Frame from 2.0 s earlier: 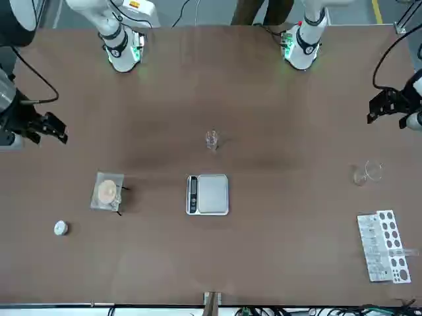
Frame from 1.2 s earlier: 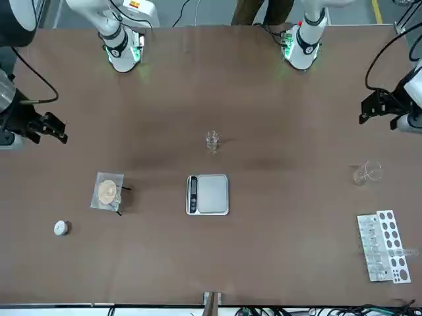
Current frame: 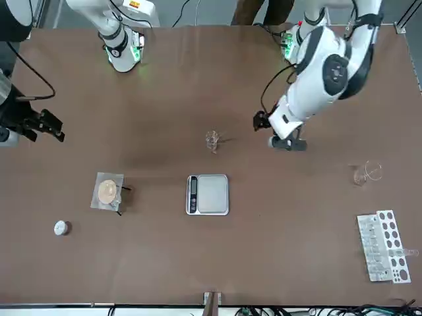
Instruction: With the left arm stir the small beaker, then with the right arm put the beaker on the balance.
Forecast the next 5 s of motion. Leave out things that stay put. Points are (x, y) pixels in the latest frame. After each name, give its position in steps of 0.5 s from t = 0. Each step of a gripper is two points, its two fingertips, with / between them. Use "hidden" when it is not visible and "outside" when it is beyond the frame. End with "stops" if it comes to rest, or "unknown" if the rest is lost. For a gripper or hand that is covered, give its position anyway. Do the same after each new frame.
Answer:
right gripper: (255, 130)/(276, 139) (222, 130)/(236, 140) (221, 134)/(233, 143) (217, 131)/(228, 140) (217, 132)/(227, 140) (216, 134)/(226, 141) (217, 135)/(225, 141) (219, 137)/(224, 141) (220, 138)/(224, 142) stops

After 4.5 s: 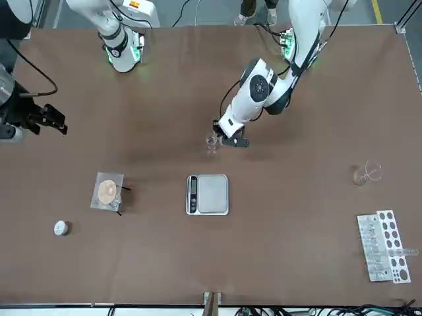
glass stirring rod: (216, 142) (216, 142) (216, 142) (216, 141) (216, 141) (215, 140) (215, 139) (214, 138) (214, 136) stops
right gripper: (220, 140)/(223, 142) (221, 140)/(223, 142) (221, 141)/(223, 142) (220, 140)/(222, 141) (219, 139)/(221, 140) (218, 138)/(220, 139) (217, 136)/(219, 137) (216, 133)/(218, 134) (215, 130)/(217, 131) stops

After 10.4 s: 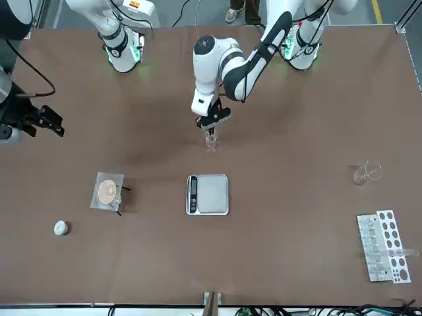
glass stirring rod: (211, 138) (211, 137) (211, 137) (211, 137) (212, 136) (212, 136) (212, 134) (212, 130) (223, 128) (272, 152) (361, 173)
left gripper: (63, 136)/(35, 136) (63, 136)/(35, 136) (63, 136)/(35, 136) (63, 136)/(35, 136) (63, 136)/(35, 136) (63, 136)/(35, 136) (65, 135)/(37, 136) (67, 134)/(39, 135) (68, 132)/(40, 134) (75, 127)/(47, 136) (86, 121)/(62, 143)
right gripper: (210, 135)/(213, 134) (211, 134)/(214, 133) (210, 133)/(214, 133) (210, 134)/(213, 133) (210, 133)/(214, 132) (210, 132)/(214, 132) (211, 131)/(214, 130) (211, 126)/(215, 126) (223, 125)/(225, 124) (272, 149)/(275, 149) (365, 171)/(368, 171)

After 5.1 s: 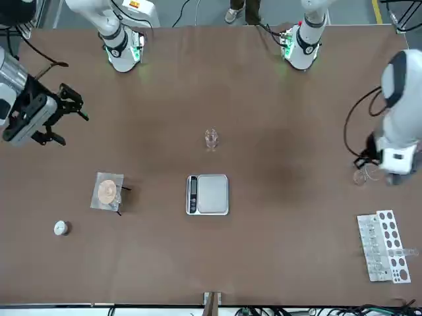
glass stirring rod: (380, 176) hidden hidden hidden (408, 169) (395, 170) (386, 172) (378, 174) (374, 175) stops
left gripper: (88, 120)/(65, 145) (115, 129)/(98, 158) (144, 137)/(129, 166) (162, 137)/(151, 166) (176, 130)/(166, 158) (178, 127)/(171, 153) (183, 125)/(177, 150) (187, 124)/(181, 148) (190, 128)/(183, 151) (197, 126)/(192, 149) (201, 123)/(197, 146)
right gripper: (385, 175)/(388, 174) outside outside outside (415, 167)/(417, 169) (403, 168)/(405, 170) (395, 169)/(396, 172) (386, 171)/(388, 174) (385, 170)/(393, 177) (399, 165)/(416, 176) (405, 152)/(421, 165)

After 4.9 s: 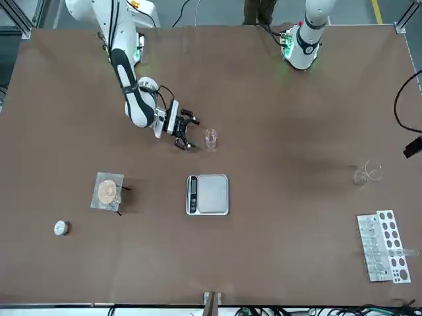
small glass beaker: (211, 140) (211, 140) (211, 140) (211, 140) (211, 140) (211, 141) (212, 141) (212, 144) (212, 147) (206, 162) (204, 174)
left gripper: (200, 123)/(196, 147) (204, 120)/(199, 144) (206, 122)/(203, 145) (208, 124)/(206, 148) (210, 128)/(207, 150) (211, 131)/(209, 150) (213, 134)/(211, 151) (213, 137)/(211, 153) (214, 139)/(212, 156) (208, 152)/(205, 171) (206, 164)/(202, 183)
right gripper: (405, 156)/(421, 170) (402, 135)/(421, 145) (394, 122)/(420, 128) (389, 116)/(419, 119) (388, 118)/(418, 120) (386, 120)/(417, 120) (383, 123)/(415, 120) (385, 125)/(416, 121) stops

